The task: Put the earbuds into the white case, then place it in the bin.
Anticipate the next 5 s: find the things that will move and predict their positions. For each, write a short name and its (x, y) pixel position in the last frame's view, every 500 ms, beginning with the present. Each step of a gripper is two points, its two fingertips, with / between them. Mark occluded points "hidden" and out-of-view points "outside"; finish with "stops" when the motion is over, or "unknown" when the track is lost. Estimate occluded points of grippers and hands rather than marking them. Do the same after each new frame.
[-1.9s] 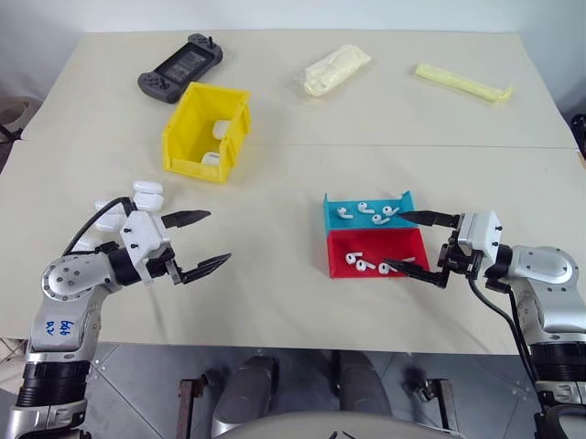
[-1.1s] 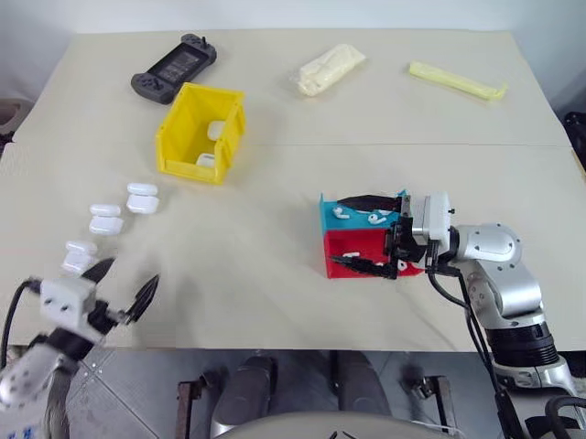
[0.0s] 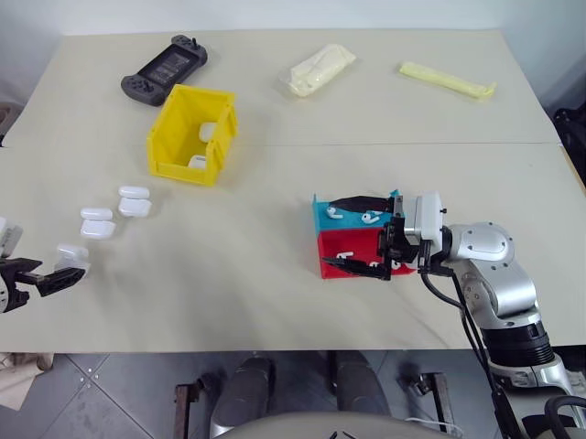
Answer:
white earbud charging case: (72, 261) (74, 258) (70, 262) (67, 264) (64, 266) (116, 255) (196, 235) (278, 225) (342, 219) (330, 231) (327, 235)
white earbud: (377, 266) (378, 266) hidden hidden hidden hidden (381, 269) (382, 268) (382, 267) (389, 269) (388, 268)
white earbud: (378, 210) (380, 209) (377, 209) (375, 209) (373, 208) (377, 209) (385, 211) (386, 211) (385, 210) (393, 213) (391, 211)
white earbud: (396, 263) (397, 263) (395, 262) (393, 261) (392, 260) hidden hidden hidden (401, 262) (409, 266) (407, 265)
red and teal tray: (364, 237) (366, 236) (362, 235) (360, 235) (358, 234) (362, 235) (369, 237) (370, 236) (369, 236) (377, 238) (376, 237)
left gripper: (42, 262)/(85, 271) (62, 256)/(97, 267) (63, 260)/(93, 269) (61, 263)/(92, 273) (58, 269)/(90, 279) (107, 255)/(137, 270) (185, 228)/(217, 252) (267, 212)/(297, 247) (332, 201)/(361, 248) (321, 214)/(349, 257) (318, 219)/(346, 260)
right gripper: (328, 203)/(321, 259) (330, 200)/(321, 256) (330, 198)/(321, 253) (330, 197)/(321, 252) (330, 196)/(320, 251) (337, 197)/(326, 251) (348, 198)/(336, 251) (414, 218)/(391, 266) (467, 228)/(439, 274) (420, 243)/(419, 293) (408, 248)/(411, 286)

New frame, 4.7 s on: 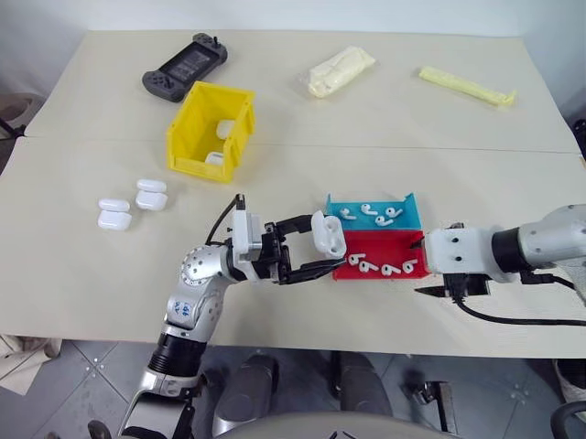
right gripper: (410, 246)/(414, 290) (407, 250)/(409, 284) (403, 254)/(405, 277) (400, 257)/(401, 273) (390, 253)/(391, 274) (380, 250)/(382, 275) (380, 248)/(380, 274) (381, 252)/(380, 271) (380, 258)/(381, 271) (382, 255)/(383, 274) (385, 254)/(384, 276)

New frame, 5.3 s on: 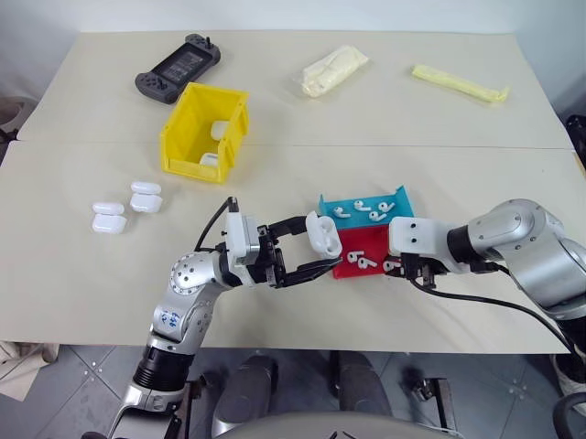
white earbud charging case: (323, 235) (319, 236) (314, 238) (312, 226) (313, 220) (313, 221) (314, 225) (315, 230) (320, 224) (320, 214) (325, 212)
white earbud: (391, 266) (382, 239) (374, 212) (332, 200) (320, 200) (323, 199) (320, 203) (320, 215) hidden hidden hidden
left gripper: (313, 220)/(342, 260) (309, 221)/(337, 262) (306, 222)/(331, 263) (305, 213)/(329, 254) (306, 207)/(330, 248) (305, 208)/(330, 249) (306, 211)/(329, 252) (307, 215)/(331, 257) (316, 206)/(334, 248) (317, 195)/(333, 238) (323, 194)/(337, 235)
right gripper: (386, 259)/(385, 273) (378, 231)/(374, 246) (369, 204)/(364, 218) (329, 190)/(322, 204) (318, 190)/(311, 203) (322, 189)/(314, 202) (318, 193)/(311, 206) (318, 193)/(308, 216) (347, 197)/(332, 234) (389, 205)/(369, 239) (365, 207)/(354, 229)

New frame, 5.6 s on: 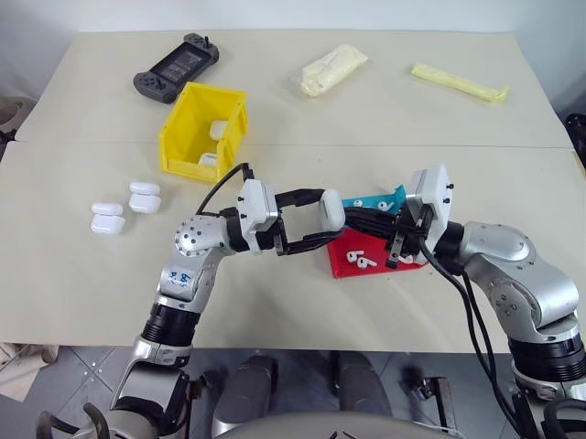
white earbud charging case: (331, 210) (329, 215) (325, 218) (309, 221) (293, 224) (286, 224) (288, 224) (290, 224) (291, 224) (291, 224) (294, 220)
white earbud: hidden hidden (327, 207) (312, 210) (296, 214) (290, 214) (291, 214) (293, 213) stops
white earbud: (385, 206) (385, 206) (385, 206) (385, 206) (385, 206) (386, 206) (385, 206) (385, 205) (387, 198) (391, 188) (390, 171)
left gripper: (330, 192)/(342, 231) (324, 199)/(341, 237) (318, 204)/(338, 241) (301, 206)/(324, 244) (283, 209)/(310, 247) (276, 211)/(306, 247) (277, 211)/(308, 245) (278, 211)/(311, 244) (279, 211)/(311, 244) (279, 211)/(311, 244) (282, 208)/(314, 242)
right gripper: (336, 209)/(336, 218) (325, 212)/(323, 218) (323, 211)/(320, 220) (359, 194)/(352, 217) (396, 176)/(384, 215) (397, 170)/(390, 210) (388, 183)/(386, 211) (379, 195)/(383, 212) (379, 192)/(383, 206) (384, 183)/(387, 195) (385, 165)/(386, 177)

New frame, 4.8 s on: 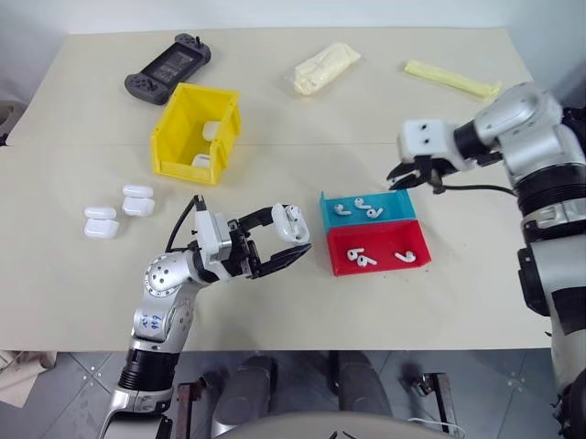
white earbud charging case: (291, 224) (301, 215) (312, 207) (315, 203) (312, 202) (305, 212) (314, 225) (320, 227) (282, 214) (227, 191) (207, 150)
white earbud: (294, 213) (303, 205) (314, 196) (318, 193) (315, 192) (308, 202) hidden hidden hidden hidden hidden
white earbud: (394, 181) (372, 173) (341, 177) (326, 186) (321, 201) (312, 219) (320, 234) hidden hidden hidden hidden
left gripper: (279, 211)/(311, 244) (290, 202)/(320, 237) (301, 194)/(329, 230) (305, 190)/(332, 226) (303, 191)/(330, 224) (297, 198)/(320, 234) (307, 210)/(325, 248) (315, 211)/(327, 249) (277, 200)/(294, 233) (217, 183)/(247, 207) (197, 146)/(230, 166)
right gripper: (386, 177)/(389, 188) (368, 167)/(368, 178) (339, 170)/(337, 180) (326, 177)/(323, 187) (322, 191)/(319, 202) (351, 202)/(347, 216) (331, 212)/(329, 222) (338, 220)/(336, 226) (377, 215)/(368, 238) (403, 202)/(384, 248) (404, 185)/(382, 231)

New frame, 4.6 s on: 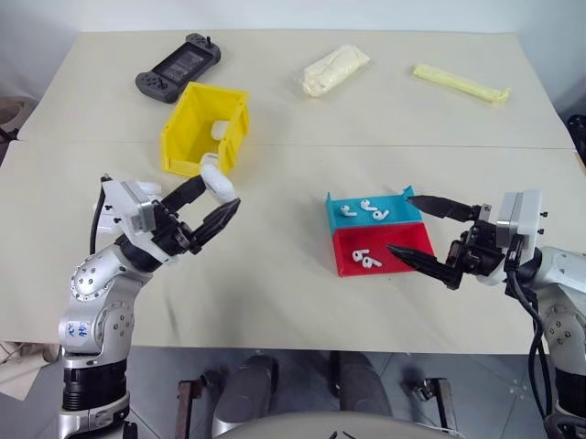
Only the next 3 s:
white earbud charging case: (218, 184) (226, 164) (303, 221) (309, 224) (291, 218) (222, 198) (193, 142)
left gripper: (207, 178)/(240, 199) (217, 158)/(246, 182) (299, 205)/(311, 245) (305, 207)/(318, 246) (287, 202)/(302, 239) (214, 188)/(238, 213) (181, 136)/(211, 154)
right gripper: (407, 198)/(386, 245) (388, 185)/(370, 224) (322, 186)/(320, 194) (315, 199)/(314, 204) (340, 209)/(336, 222) (403, 209)/(385, 254) (404, 205)/(381, 252)

